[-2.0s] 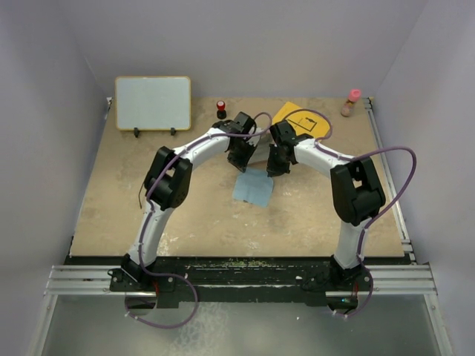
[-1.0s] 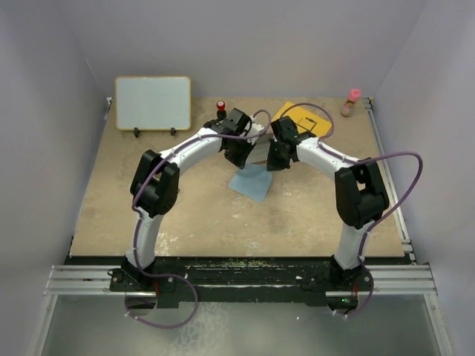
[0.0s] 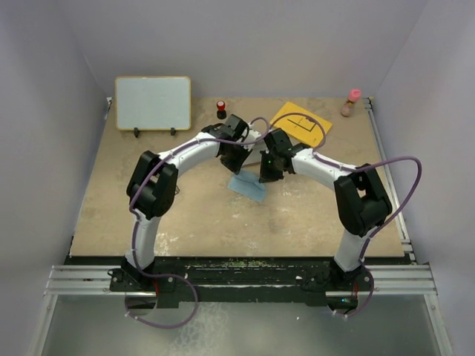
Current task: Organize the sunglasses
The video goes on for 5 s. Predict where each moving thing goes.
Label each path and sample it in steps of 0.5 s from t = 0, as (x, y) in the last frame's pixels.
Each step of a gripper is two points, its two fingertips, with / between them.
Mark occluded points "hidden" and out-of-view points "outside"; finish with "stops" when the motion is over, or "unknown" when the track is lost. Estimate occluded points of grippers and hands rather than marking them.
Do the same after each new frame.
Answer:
robot's left gripper: (238, 173)/(238, 173) (237, 173)/(237, 173) (234, 179)/(234, 179) (234, 182)/(234, 182) (236, 181)/(236, 181) (234, 181)/(234, 181) (231, 184)/(232, 184) (230, 181)/(232, 182) (229, 174)/(232, 176) (225, 167)/(232, 173) (223, 166)/(229, 171)
robot's right gripper: (261, 181)/(261, 181) (258, 182)/(258, 182) (256, 186)/(256, 186) (256, 188)/(256, 188) (257, 190)/(257, 190) (255, 190)/(257, 190) (254, 192)/(254, 192) (253, 194)/(253, 194) (257, 194)/(263, 195) (262, 193)/(271, 194) (262, 191)/(268, 192)

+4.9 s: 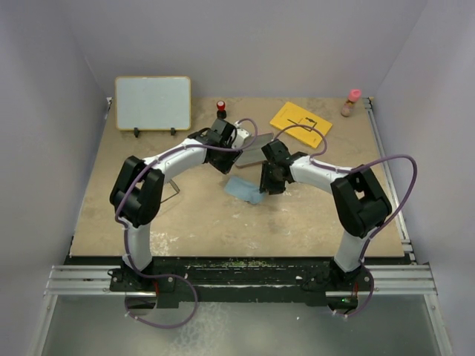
light blue cleaning cloth: (245, 190) (244, 190) (244, 189) (244, 188) (244, 188) (244, 188) (245, 189) (247, 188) (248, 182) (254, 175) (257, 166)
robot's left gripper: (222, 166)/(229, 171) (224, 166)/(230, 171) (224, 166)/(232, 172) (226, 168)/(235, 175) (227, 170)/(235, 177) (228, 174)/(237, 181) (232, 177)/(238, 182) (236, 183)/(236, 183) (240, 173)/(240, 173) (242, 170)/(242, 170) (248, 156)/(248, 156)
robot's right gripper: (261, 191)/(269, 193) (264, 190)/(264, 190) (264, 190)/(264, 190) (263, 184)/(263, 184) (263, 184)/(263, 184) (263, 184)/(263, 184) (263, 184)/(263, 184) (263, 185)/(263, 185) (261, 175)/(261, 175) (269, 167)/(269, 167) (270, 157)/(270, 157)

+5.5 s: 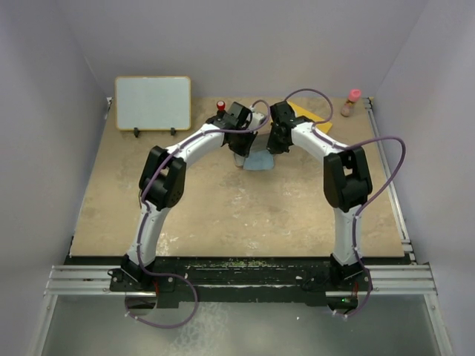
robot's left gripper: (248, 156)/(248, 156) (246, 152)/(246, 152) (245, 153)/(245, 153) (244, 150)/(244, 150) (243, 151)/(243, 151) (241, 151)/(242, 152) (240, 152)/(242, 153) (230, 148)/(235, 152) (181, 133)/(191, 137) (108, 166)/(120, 165) (123, 180)/(133, 178)
robot's right gripper: (272, 152)/(272, 152) (271, 145)/(271, 145) (271, 147)/(271, 147) (270, 145)/(270, 145) (269, 145)/(269, 145) (268, 145)/(269, 145) (269, 150)/(274, 152) (272, 143)/(278, 145) (270, 153)/(273, 154) (197, 164)/(203, 162) (174, 162)/(181, 159)

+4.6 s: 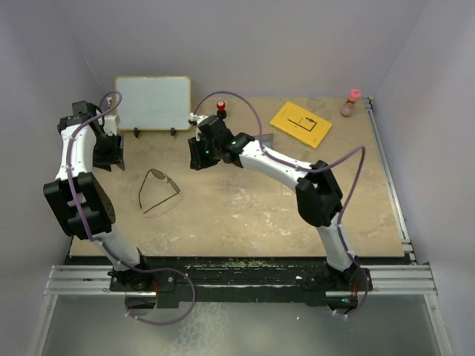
dark sunglasses: (158, 189) (158, 189) (158, 189) (159, 188) (162, 187) (174, 180) (191, 157) (190, 166) (219, 179) (247, 181) (242, 195)
robot's left gripper: (112, 170)/(124, 169) (124, 180)/(134, 178) (130, 185)/(139, 182) (130, 185)/(140, 182) (131, 185)/(141, 182) (131, 170)/(140, 167) (172, 139)/(175, 139) (185, 134)/(185, 134) (180, 133)/(180, 133) (203, 164)/(204, 164) (203, 171)/(203, 171)
robot's right gripper: (193, 166)/(198, 164) (173, 163)/(181, 160) (168, 178)/(176, 174) (164, 176)/(171, 173) (166, 179)/(166, 179) (177, 177)/(177, 177) (194, 156)/(194, 156) (190, 162)/(190, 162) (224, 177)/(224, 177) (252, 178)/(252, 178) (245, 190)/(246, 190)

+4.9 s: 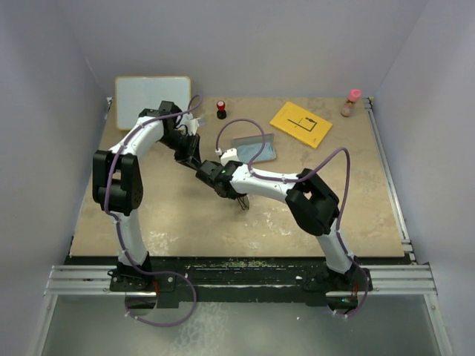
dark sunglasses: (240, 194) (249, 197) stops
robot's left gripper: (203, 170)/(203, 170) (202, 171)/(203, 171) (200, 172)/(207, 172) (239, 184)/(254, 190) (237, 186)/(253, 191) (242, 197)/(259, 204) (241, 193)/(259, 200) (240, 195)/(260, 204) (238, 191)/(260, 197) (239, 192)/(257, 197) (246, 195)/(258, 199)
robot's right gripper: (245, 190)/(245, 190) (245, 195)/(252, 193) (232, 182)/(245, 182) (287, 165)/(303, 174) (296, 176)/(312, 185) (296, 176)/(312, 185) (297, 185)/(312, 193) (296, 186)/(310, 195) (294, 189)/(308, 198) stops

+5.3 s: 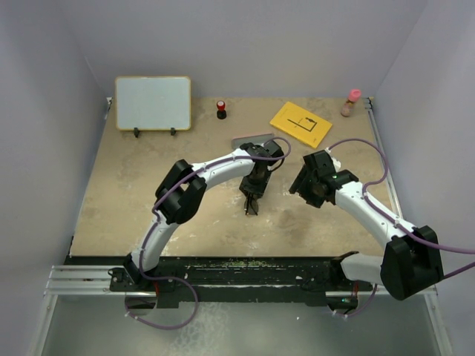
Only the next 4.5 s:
dark sunglasses: (251, 197) (251, 192) (250, 172) (252, 148) stops
robot's left gripper: (248, 195)/(256, 198) (250, 191)/(253, 192) (247, 165)/(249, 166) (254, 151)/(254, 153) (255, 147)/(255, 149) (257, 151)/(257, 152) stops

